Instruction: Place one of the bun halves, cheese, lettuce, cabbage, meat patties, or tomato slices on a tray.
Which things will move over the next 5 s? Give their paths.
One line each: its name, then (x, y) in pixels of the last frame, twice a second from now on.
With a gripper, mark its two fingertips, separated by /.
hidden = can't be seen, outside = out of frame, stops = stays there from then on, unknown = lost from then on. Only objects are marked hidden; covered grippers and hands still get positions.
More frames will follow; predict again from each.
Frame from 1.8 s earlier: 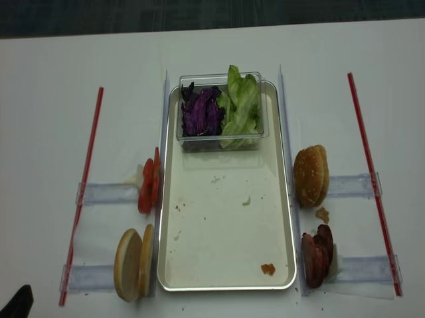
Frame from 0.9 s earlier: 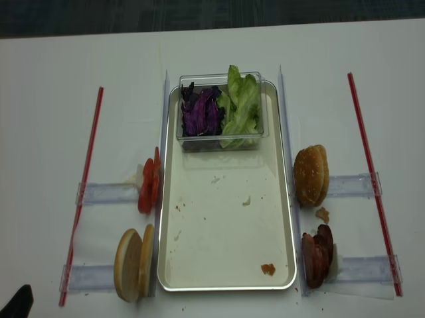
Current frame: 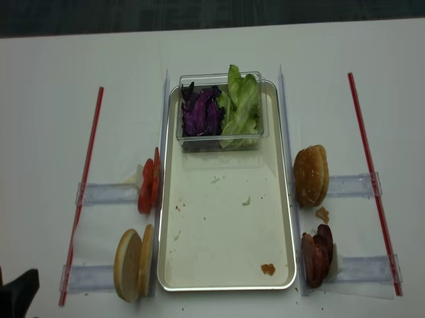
robot's left gripper: outside outside/(6, 237) (2, 208)/(35, 208) (42, 205)/(73, 207) (91, 224)/(119, 229) (118, 235)/(147, 239) (123, 242)/(150, 245) (127, 240)/(153, 244) (125, 244)/(150, 248) (128, 241)/(152, 246) (131, 248)/(148, 252)

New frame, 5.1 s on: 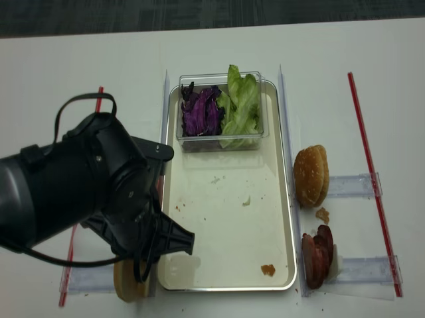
thin plain bun half: (146, 260) (146, 260) (146, 260) (145, 257) (144, 249) (147, 238) (153, 223) (181, 209) (198, 199) (210, 202) (222, 206)
robot's left gripper: (132, 248)/(147, 252) (131, 250)/(143, 253) (132, 250)/(138, 251) (129, 251)/(134, 253) (128, 240)/(132, 241) (131, 224)/(136, 225) (144, 212)/(149, 212) (178, 201)/(182, 201) (193, 194)/(196, 193) (216, 202)/(219, 201) (223, 205)/(225, 204)

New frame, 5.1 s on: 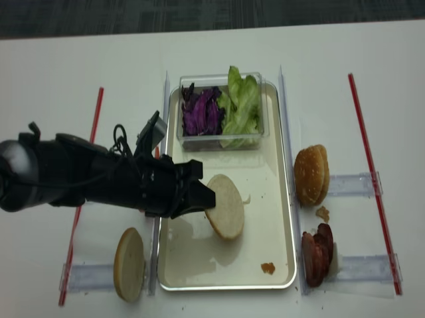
thin plain bun half: (224, 207) (225, 214) (226, 222) (234, 230) stops
robot's left gripper: (224, 206)/(226, 205) (223, 219)/(225, 218) (221, 219)/(229, 216) (219, 220)/(231, 216) (221, 225)/(232, 221) (218, 218)/(231, 216) (203, 198)/(217, 198) (177, 189)/(193, 191) (123, 197)/(140, 202) (83, 185)/(101, 191) (38, 173)/(57, 176)

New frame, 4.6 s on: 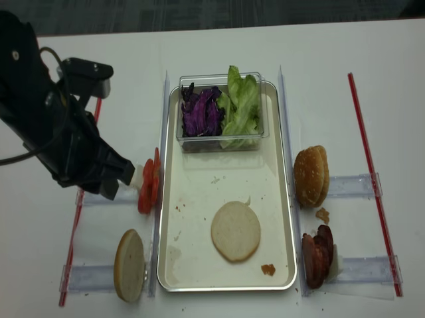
robot's left gripper: (77, 183)/(95, 188) (27, 172)/(47, 175) (20, 171)/(50, 174) (4, 223)/(36, 227) outside/(26, 270) outside/(23, 288) outside/(14, 285) outside outside stops

